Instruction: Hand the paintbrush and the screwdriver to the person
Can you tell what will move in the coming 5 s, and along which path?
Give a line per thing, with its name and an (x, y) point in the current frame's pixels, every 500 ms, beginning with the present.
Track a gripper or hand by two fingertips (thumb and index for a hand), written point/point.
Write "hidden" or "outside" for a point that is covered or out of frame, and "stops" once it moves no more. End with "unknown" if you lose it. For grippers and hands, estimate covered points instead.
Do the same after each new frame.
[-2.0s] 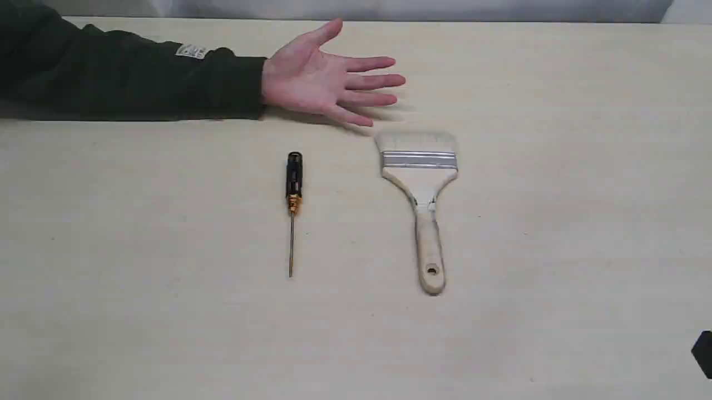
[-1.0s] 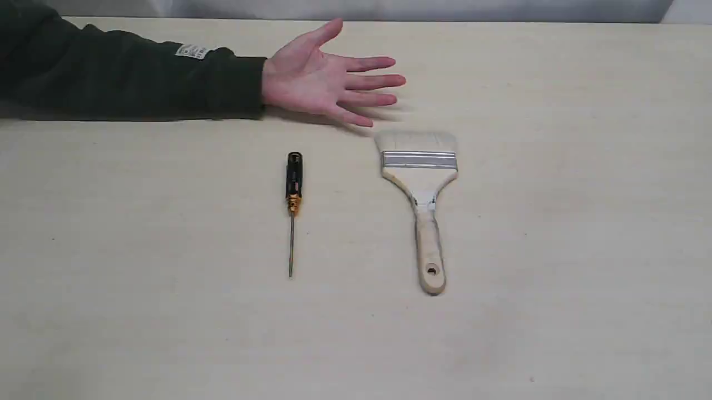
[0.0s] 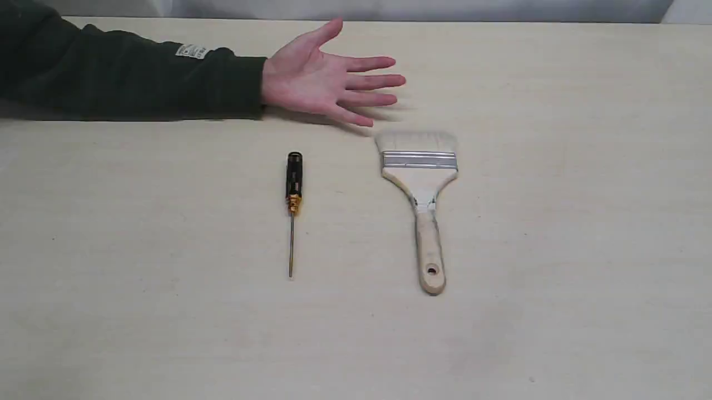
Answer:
robot's right gripper: outside outside outside outside (523, 2)/(542, 1) (439, 105)/(484, 105) (413, 176)/(459, 181) (396, 194)/(444, 196) (402, 196)/(451, 199) (408, 221)/(456, 223) (405, 221)/(442, 221)

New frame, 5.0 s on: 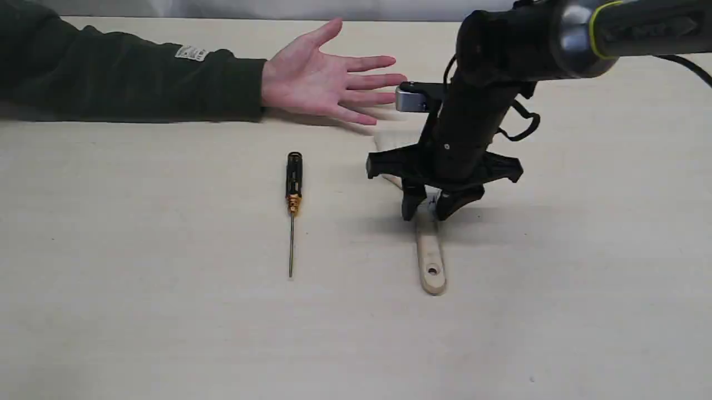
wide wooden paintbrush: (421, 207) (421, 206) (419, 204) (417, 162) (415, 119) (398, 37) (365, 27) (352, 60) (347, 58) hidden hidden
person's hand: (339, 19)/(395, 60) (340, 19)/(395, 60) (340, 19)/(395, 61) (340, 19)/(395, 62) (340, 19)/(395, 62) (339, 18)/(396, 56) (336, 22)/(394, 50) (332, 26)/(392, 49) (325, 24)/(384, 43) outside outside
robot's right gripper: (405, 221)/(442, 221) (417, 229)/(447, 226) (421, 227)/(445, 224) (430, 206)/(454, 200) (422, 156)/(447, 151) (384, 48)/(409, 45) (350, 46)/(373, 44) (341, 72)/(364, 70) (331, 35)/(372, 31) (320, 60)/(362, 55) (329, 152)/(370, 147)

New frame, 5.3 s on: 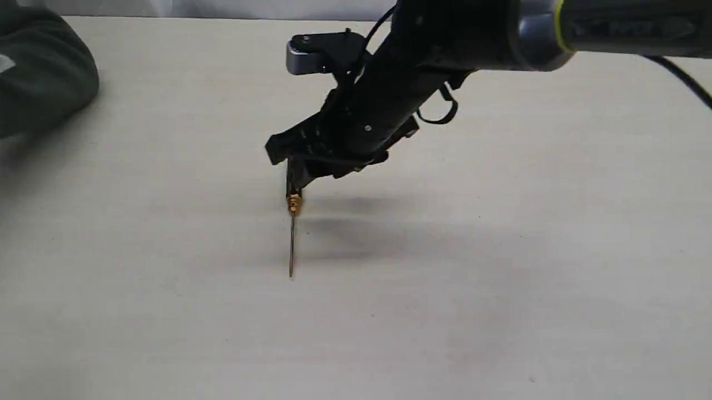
black and gold screwdriver: (294, 209) (294, 209) (294, 209) (301, 207) (312, 189) (323, 158) (354, 59) (356, 70) (355, 69) (346, 66) hidden
person's hand: outside outside outside (317, 0)/(376, 28) (328, 22)/(388, 52) (338, 40)/(398, 71) (339, 39)/(396, 72) (337, 42)/(394, 65) (339, 44)/(390, 57) (354, 45)/(367, 53) (281, 11)/(284, 10)
robot's right gripper: (299, 181)/(339, 172) (273, 177)/(314, 172) (278, 187)/(318, 183) (287, 192)/(317, 183) (302, 192)/(318, 186) (294, 133)/(311, 126) (331, 30)/(349, 24) (339, 56)/(355, 52) (328, 59)/(366, 48) (341, 24)/(378, 14) (372, 7)/outside

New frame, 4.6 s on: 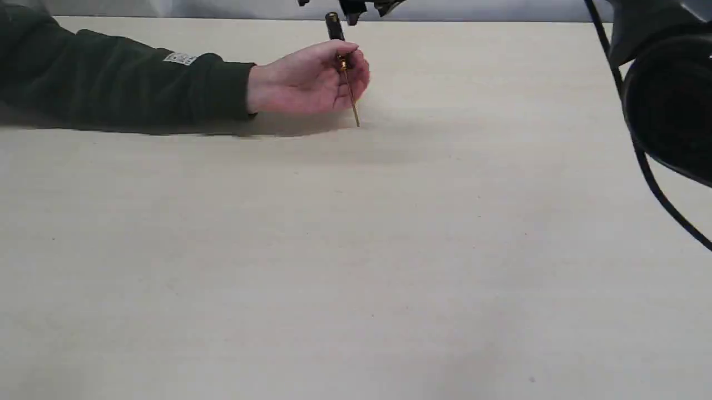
person's hand: (357, 46)/(362, 52) (263, 2)/(265, 0) outside outside outside outside outside outside outside outside outside
robot's right gripper: (349, 17)/(380, 9) (381, 20)/(410, 11) (456, 56)/(466, 52) (578, 136)/(590, 134) (659, 220)/(669, 217) (700, 215)/(707, 210) (662, 238)/(671, 232) (657, 242)/(667, 236) (658, 242)/(667, 236) (689, 249)/(701, 245) outside

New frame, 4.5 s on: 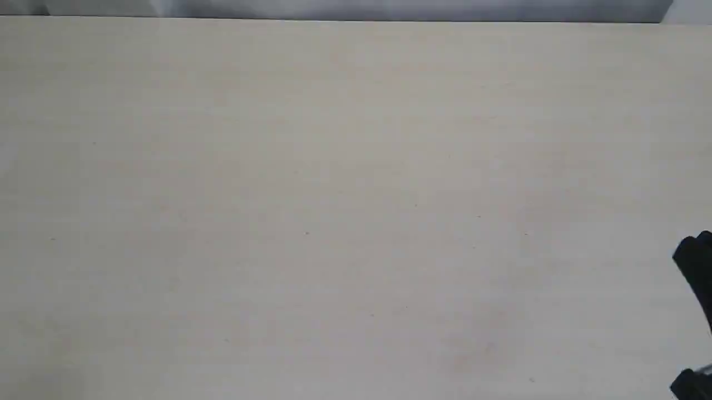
robot's right gripper: (689, 249)/(701, 245) outside outside outside outside stops

